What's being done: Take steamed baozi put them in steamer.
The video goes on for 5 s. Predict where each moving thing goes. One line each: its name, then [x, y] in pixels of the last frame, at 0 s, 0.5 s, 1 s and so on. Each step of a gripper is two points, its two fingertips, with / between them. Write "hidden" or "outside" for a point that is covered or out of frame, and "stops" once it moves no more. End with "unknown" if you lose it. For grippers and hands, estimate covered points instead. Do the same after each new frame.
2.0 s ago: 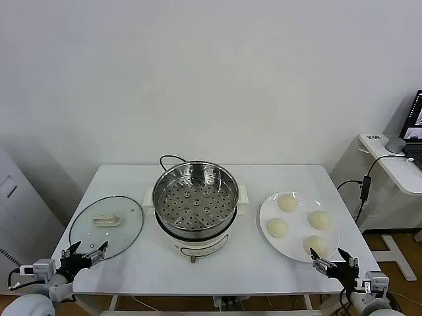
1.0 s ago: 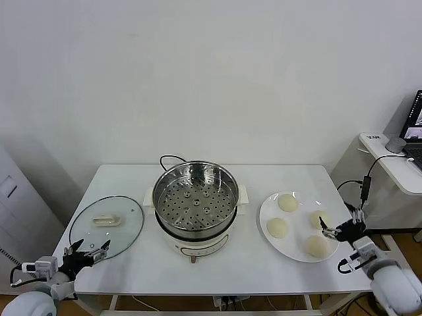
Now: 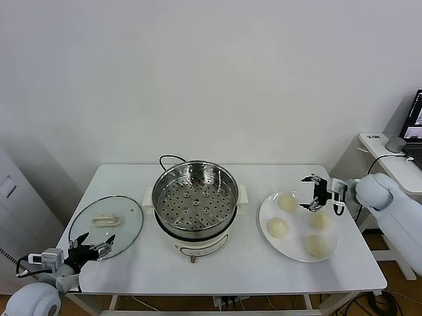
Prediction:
white baozi: [288, 203] [288, 203] [287, 203] [287, 203] [280, 186] [271, 166] [237, 151] [210, 162] [202, 177] [198, 183] [199, 184]
robot's right gripper: [301, 183]/[300, 205] [293, 187]/[297, 208] [290, 192]/[295, 212] [288, 197]/[292, 211] [290, 191]/[293, 204] [265, 154]/[272, 167] [220, 145]/[232, 157] [201, 165]/[216, 171] [193, 179]/[209, 184] [192, 182]/[208, 186] [190, 175]/[213, 182]

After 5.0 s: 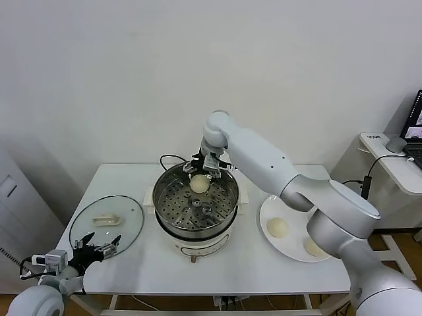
white baozi: [278, 228] [278, 228] [278, 228] [278, 228] [278, 228] [278, 228] [278, 228] [276, 219] [264, 196] [237, 167] [203, 178]
robot's right gripper: [190, 175]/[213, 182] [210, 154]/[233, 165] [249, 158]/[264, 177] [268, 184]/[278, 204] [274, 204]/[282, 225] [275, 215]/[282, 236] [276, 221]/[281, 235] [278, 216]/[282, 228] [266, 181]/[270, 193] [229, 163]/[231, 175] [197, 176]/[198, 188]

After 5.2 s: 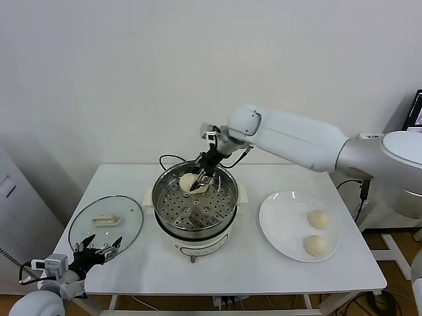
white baozi: [189, 183] [183, 194] [178, 199] stops
white baozi: [316, 246] [316, 246] [316, 246] [316, 246] [316, 246] [316, 246] [316, 246] [316, 246] [316, 246] [315, 244] [311, 234]
robot's right gripper: [191, 181]/[192, 194] [186, 190]/[186, 203] [181, 192]/[181, 209] [193, 178]/[194, 200] [248, 168]/[255, 190] [292, 192]/[303, 214] [305, 215]/[317, 238] [309, 228]/[320, 251] [312, 235]/[322, 256] [314, 239]/[321, 254] [309, 231]/[315, 244]

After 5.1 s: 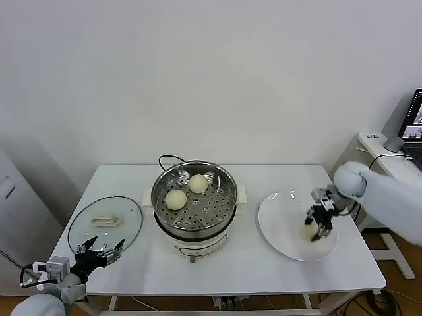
white baozi: [310, 232] [265, 181] [219, 190] [191, 203] [193, 216] [192, 221] stops
robot's right gripper: [304, 222]/[310, 235] [254, 174]/[262, 186] [198, 179]/[211, 189] [185, 206]/[201, 210] [187, 220]/[203, 221] [185, 221]/[211, 222] [197, 181]/[222, 189] [251, 155]/[269, 172] [290, 169]/[304, 189] [309, 194]/[321, 214] [314, 206]/[325, 226]

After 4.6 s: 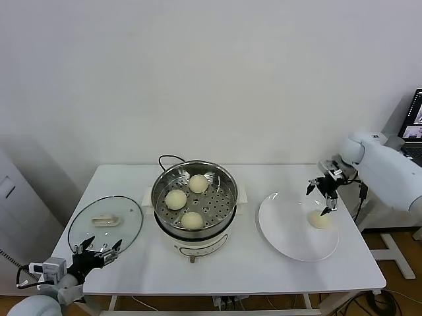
white baozi: [319, 219] [319, 219] [319, 219] [320, 214] [303, 189] [269, 181] [232, 177] [219, 190] [217, 200] [218, 203] [218, 203]
robot's right gripper: [311, 197]/[322, 217] [315, 207]/[326, 228] [317, 214]/[324, 229] [319, 213]/[323, 222] [303, 186]/[307, 195] [260, 165]/[262, 175] [230, 171]/[230, 182] [219, 189]/[219, 200] [221, 196]/[220, 210] [221, 182]/[218, 203] [225, 156]/[216, 174]

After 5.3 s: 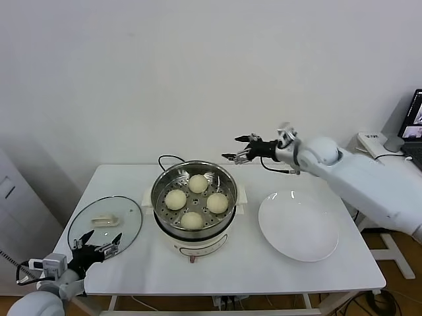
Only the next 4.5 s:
glass lid with cream handle: [106, 228] [106, 228] [106, 228] [106, 228] [106, 228] [106, 228] [106, 227] [106, 225] [100, 211] [91, 194]
robot's left gripper: [93, 233]/[119, 235] [89, 225]/[116, 227] [79, 216]/[106, 222] [72, 208]/[95, 222] [84, 210]/[96, 227] [94, 210]/[100, 226] [100, 205]/[104, 220] [104, 204]/[106, 213] [98, 199]/[98, 200] [91, 181]/[91, 182]
robot's right gripper: [239, 140]/[226, 155] [273, 141]/[254, 150] [301, 168]/[279, 171] [320, 193]/[297, 193] [323, 204]/[300, 202] [322, 209]/[300, 207] stops

